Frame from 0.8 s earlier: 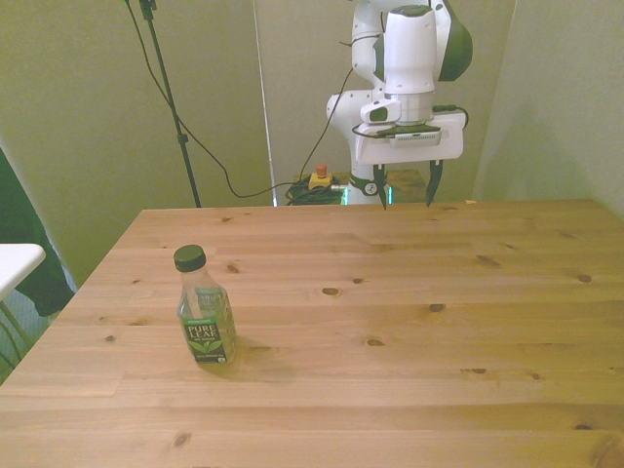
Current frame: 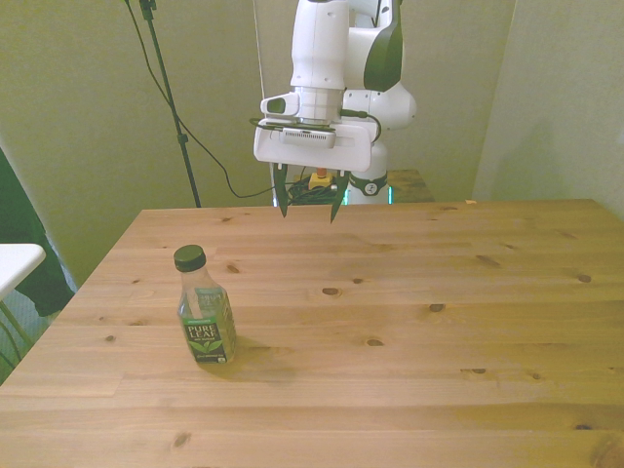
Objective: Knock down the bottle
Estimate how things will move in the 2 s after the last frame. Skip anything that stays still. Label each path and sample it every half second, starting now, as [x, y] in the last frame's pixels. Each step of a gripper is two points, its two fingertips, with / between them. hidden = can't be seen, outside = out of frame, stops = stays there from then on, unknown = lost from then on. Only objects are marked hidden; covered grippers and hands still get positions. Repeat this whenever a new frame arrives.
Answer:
gripper: [297, 205]/[339, 210] [249, 210]/[293, 219] [195, 220]/[234, 231] [192, 242]/[209, 246] [191, 247]/[192, 247]

